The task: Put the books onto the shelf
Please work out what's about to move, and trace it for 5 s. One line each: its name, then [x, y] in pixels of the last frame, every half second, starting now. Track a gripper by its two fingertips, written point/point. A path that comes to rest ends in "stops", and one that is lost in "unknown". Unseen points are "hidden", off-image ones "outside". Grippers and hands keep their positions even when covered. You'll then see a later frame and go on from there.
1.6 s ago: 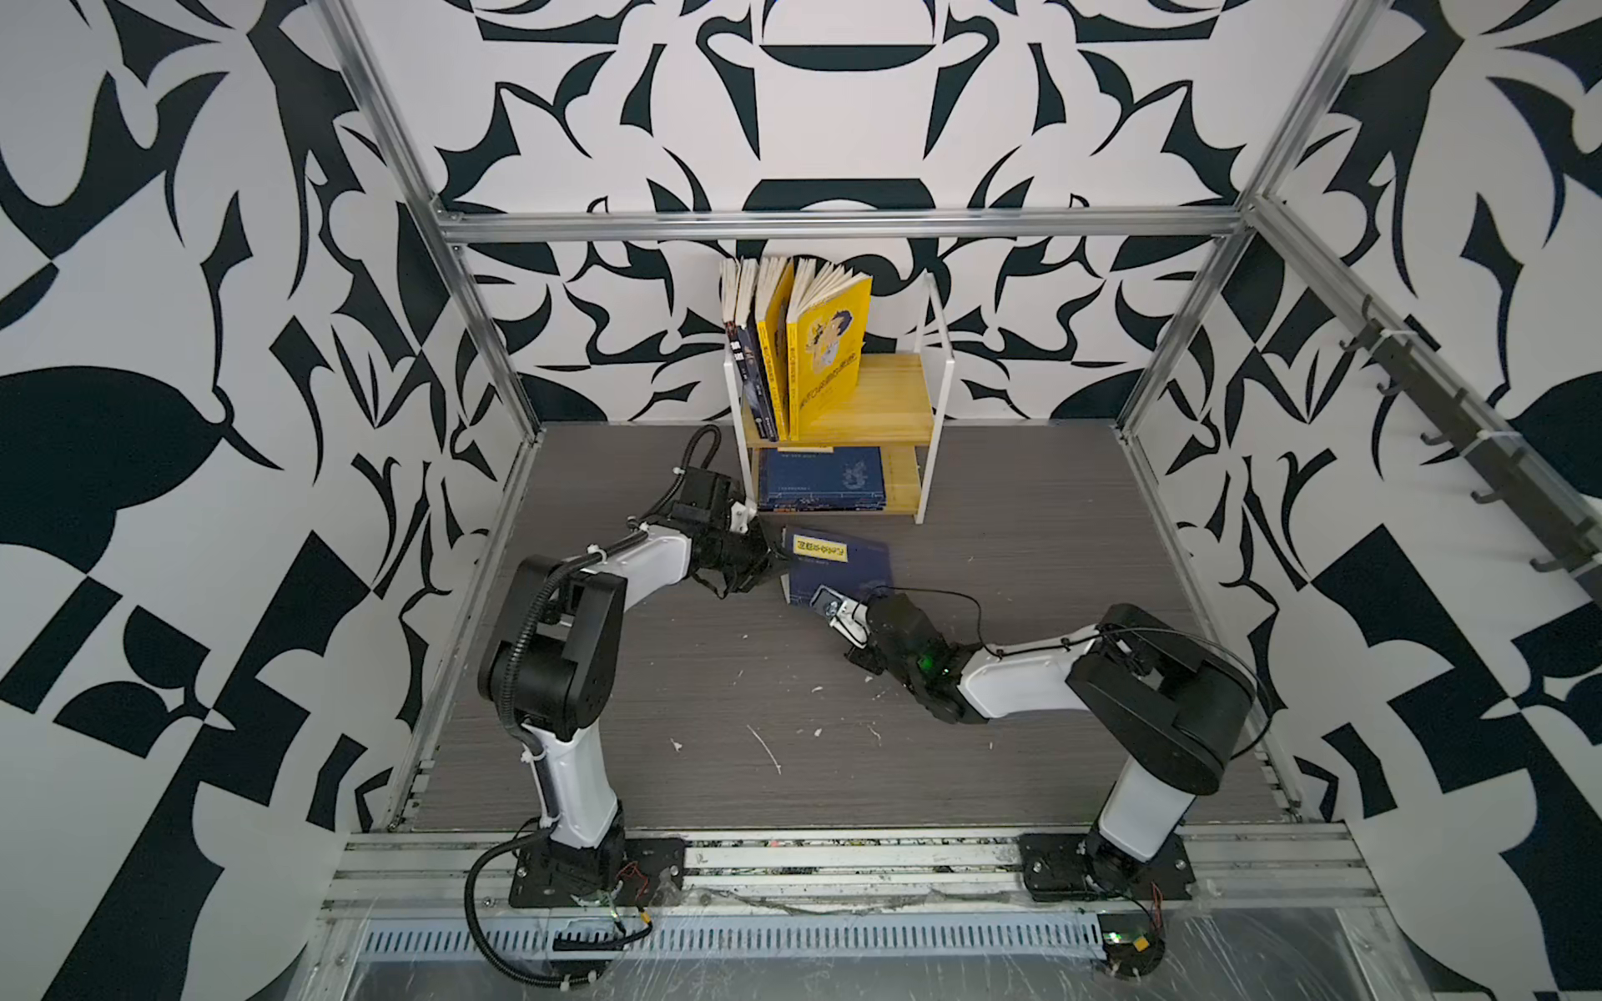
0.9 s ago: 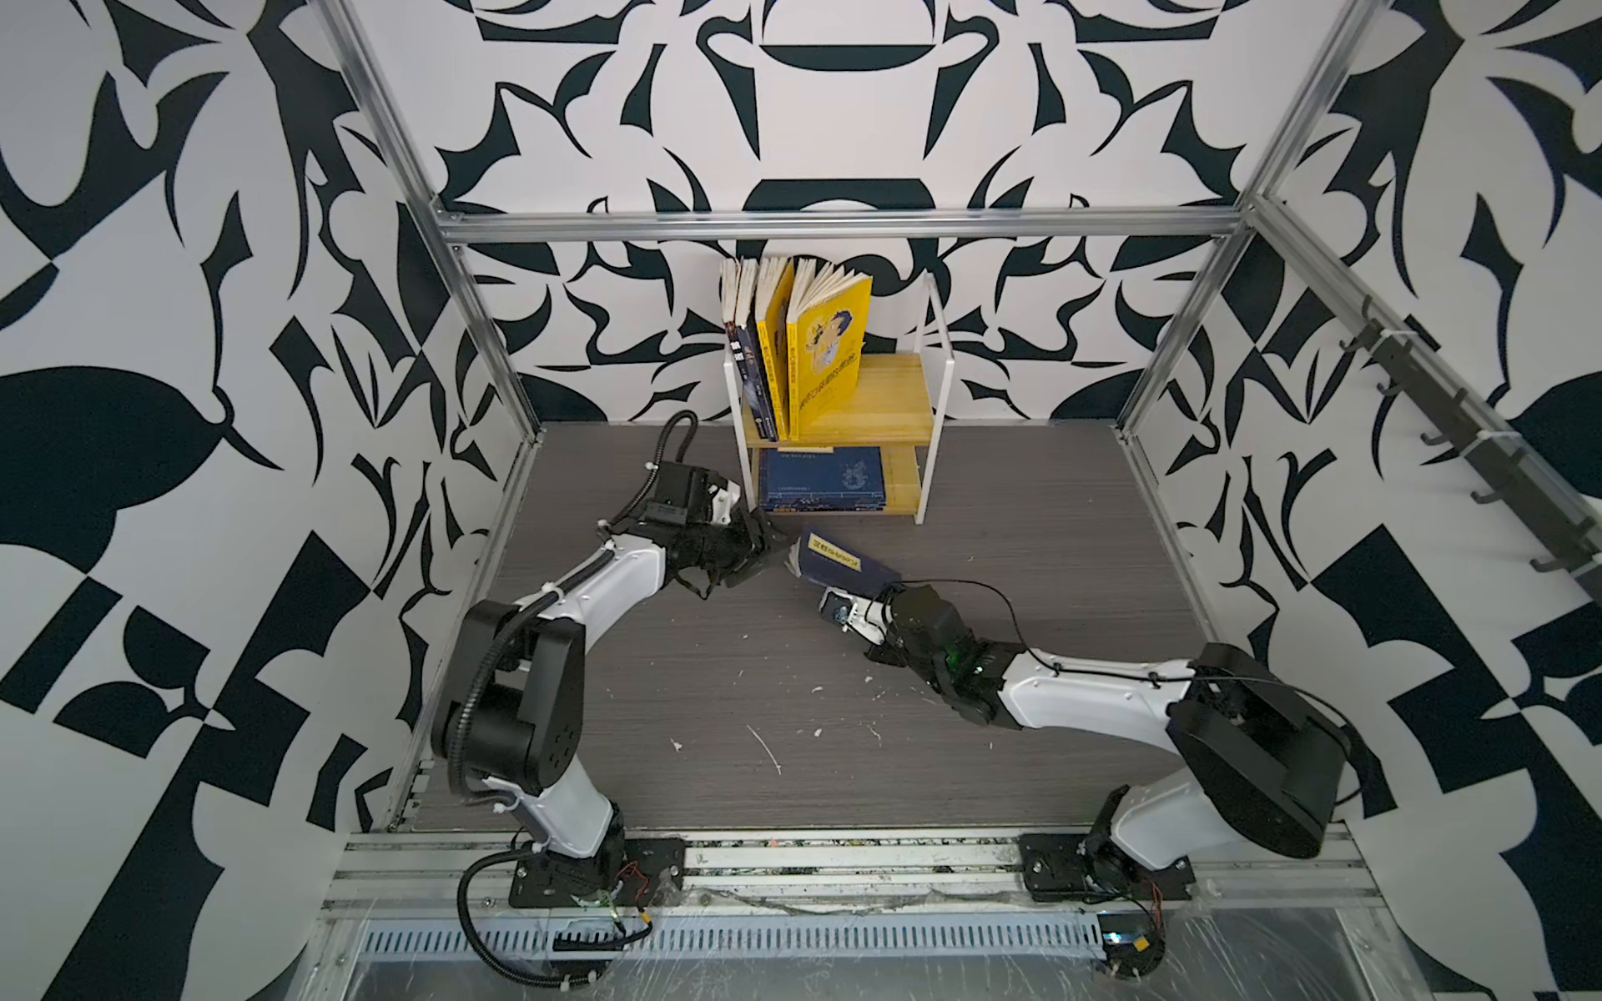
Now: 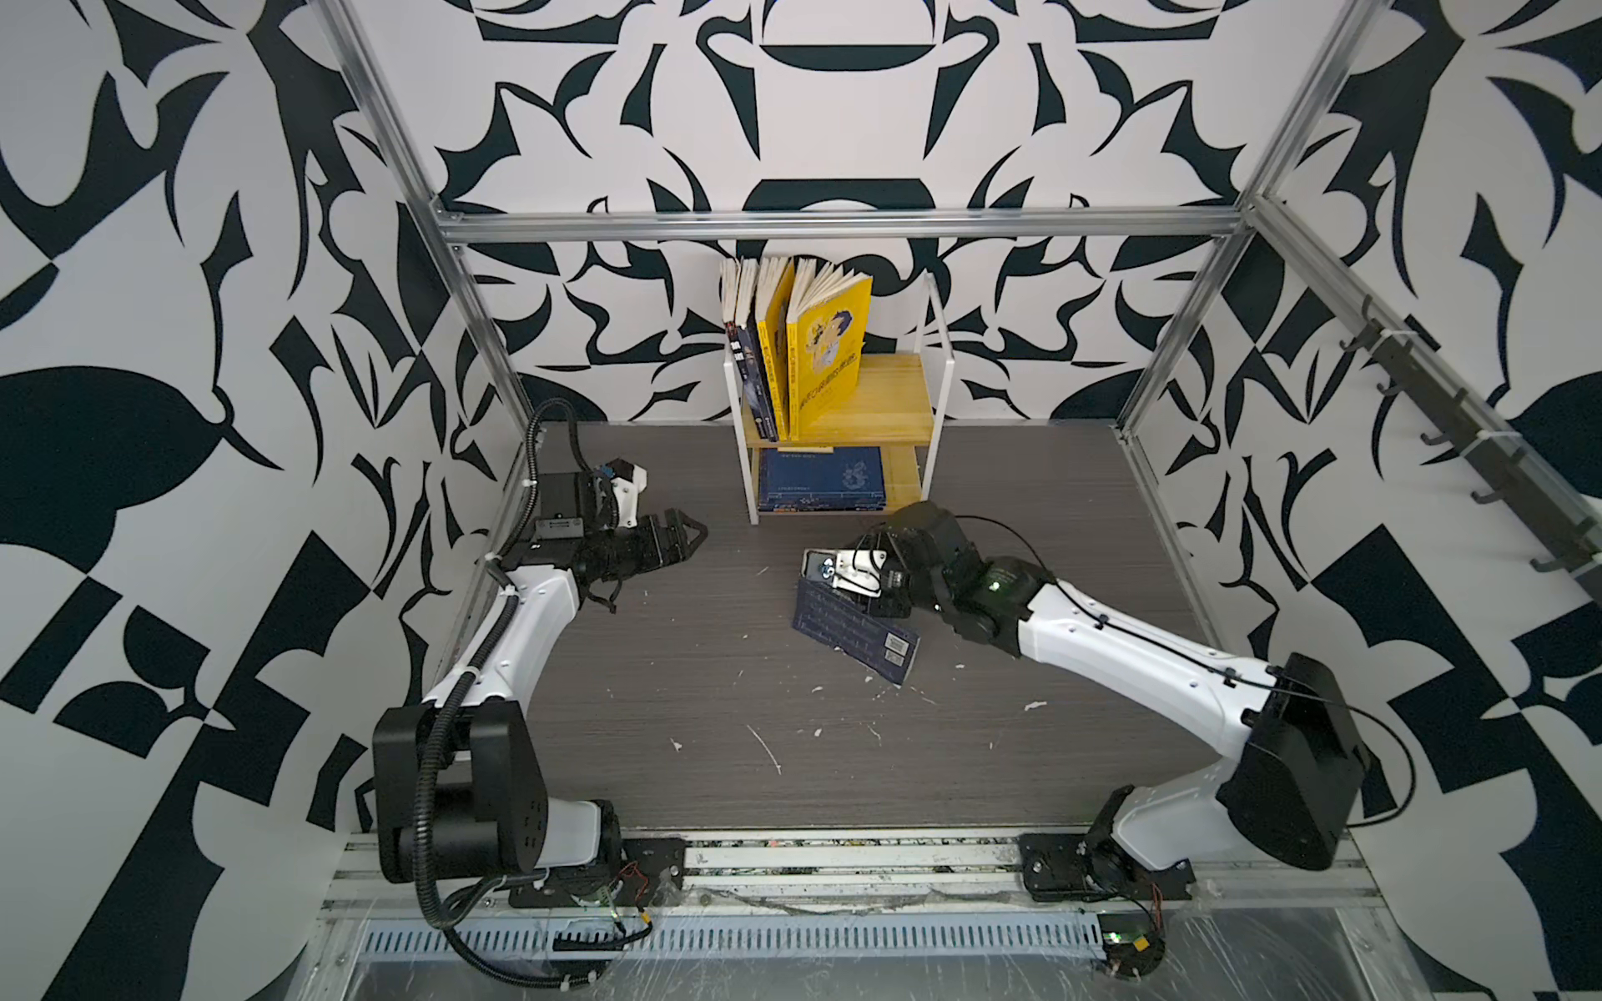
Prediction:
dark blue book with yellow label: [856, 618] [853, 621] [847, 604] [827, 517] [818, 480] stops
robot's left gripper: [662, 545]/[703, 532] [660, 545]/[703, 532] [646, 543]/[690, 528] [633, 541]/[677, 525] stops
robot's right gripper: [845, 573]/[850, 547] [836, 607]/[848, 571] [854, 603]/[854, 602] [835, 506]/[835, 505] [829, 482]/[829, 481] [829, 473]/[829, 472] [834, 511]/[834, 510] [832, 490]/[832, 489] [827, 479]/[828, 478] [824, 498]/[825, 473] [825, 513]/[825, 485]

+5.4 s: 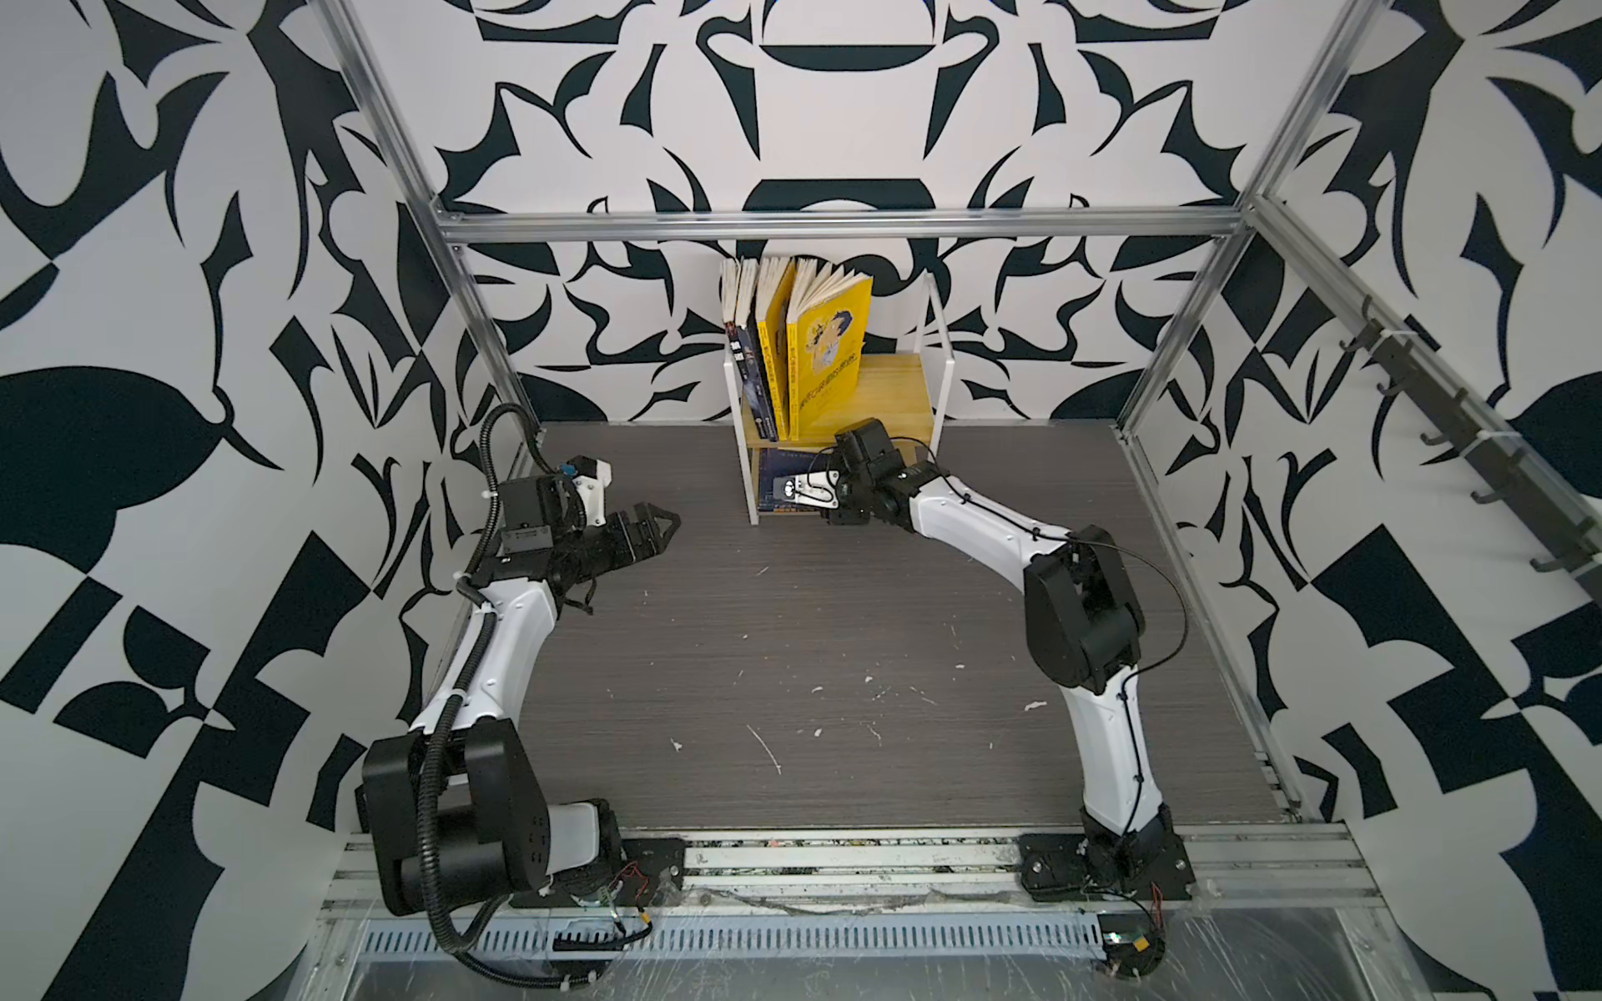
yellow illustrated book: [826, 350] [826, 350] [826, 350] [826, 350] [826, 350] [826, 350] [822, 349] [806, 345] stops
robot's left gripper: [632, 537]/[675, 520] [632, 539]/[675, 522] [632, 539]/[675, 522] [632, 539]/[675, 522] [630, 539]/[674, 522] [623, 539]/[669, 521] [620, 517]/[665, 499] [652, 374]/[665, 368] [723, 368]/[723, 368] [753, 369]/[753, 369] [752, 380]/[752, 380]
robot's right gripper: [823, 498]/[824, 475] [826, 496]/[827, 474] [836, 495]/[836, 478] [835, 498]/[835, 474] [847, 511]/[855, 479] [856, 471]/[875, 453] [860, 349]/[860, 349] [822, 317]/[822, 317] [796, 304]/[796, 304] stops

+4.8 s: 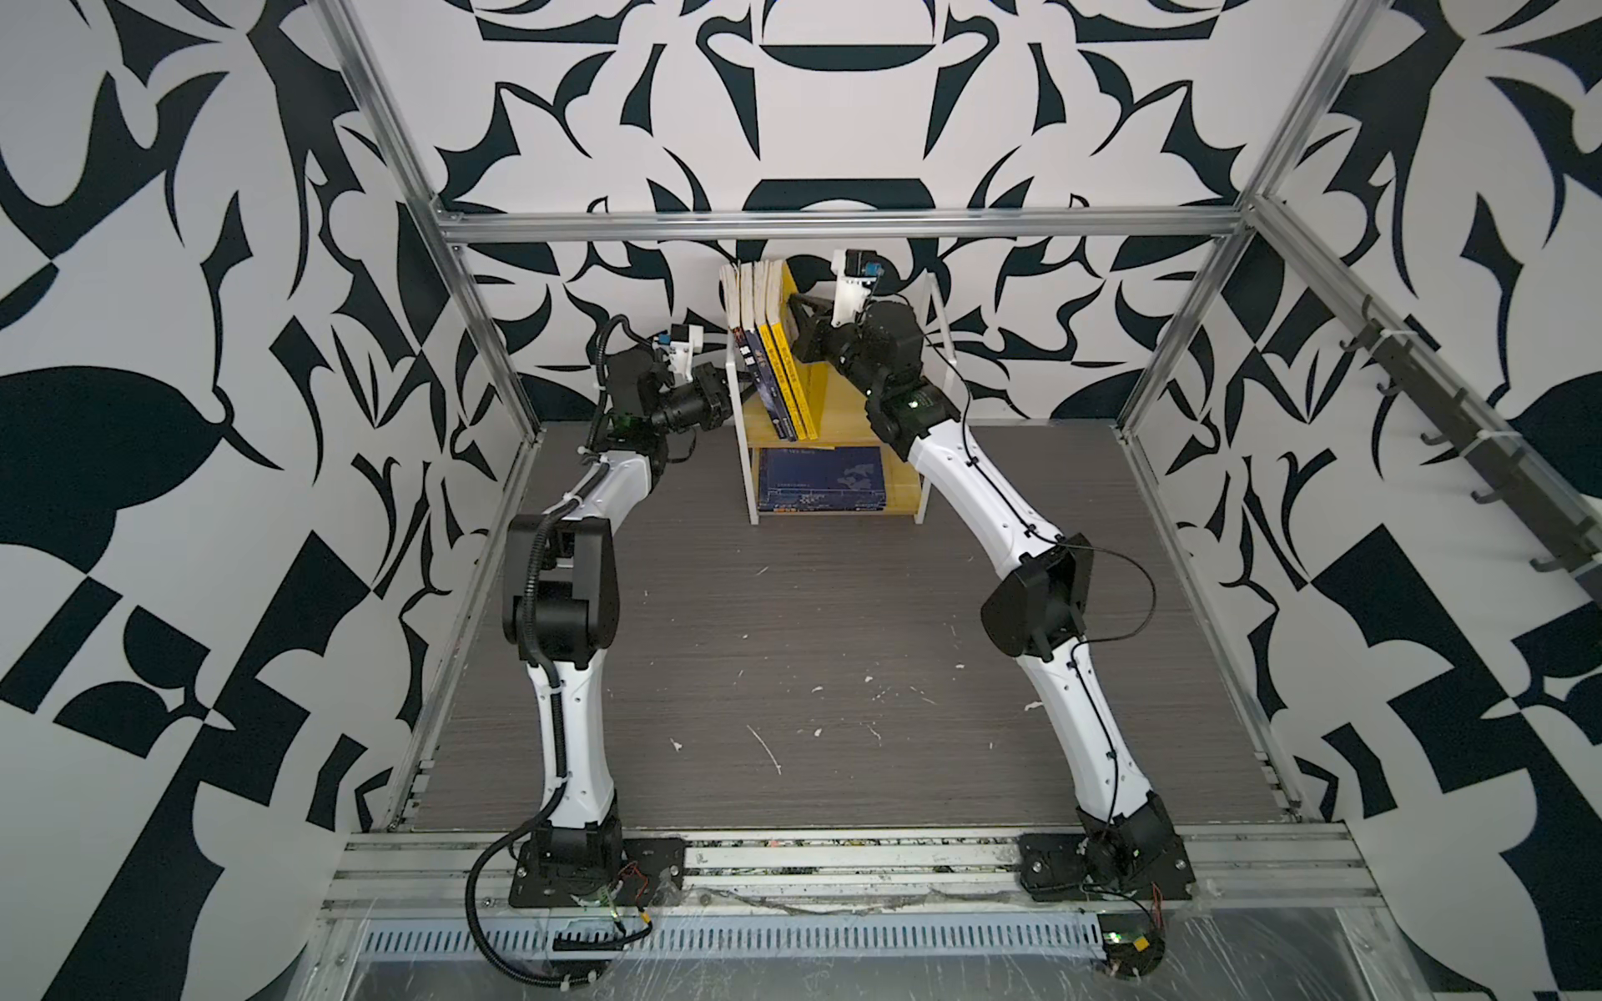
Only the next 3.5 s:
robot's left gripper: [762, 377]/[762, 377] [701, 384]/[702, 381] [609, 433]/[643, 403] [594, 528]/[650, 512] [600, 565]/[657, 559] [595, 583]/[653, 578] [584, 572]/[642, 563] unknown
robot's right gripper: [788, 297]/[789, 297] [792, 312]/[792, 312] [880, 269]/[894, 267] [990, 404]/[1047, 400] [1023, 553]/[1077, 554] [1024, 585]/[1075, 585] [1031, 567]/[1094, 576] unknown

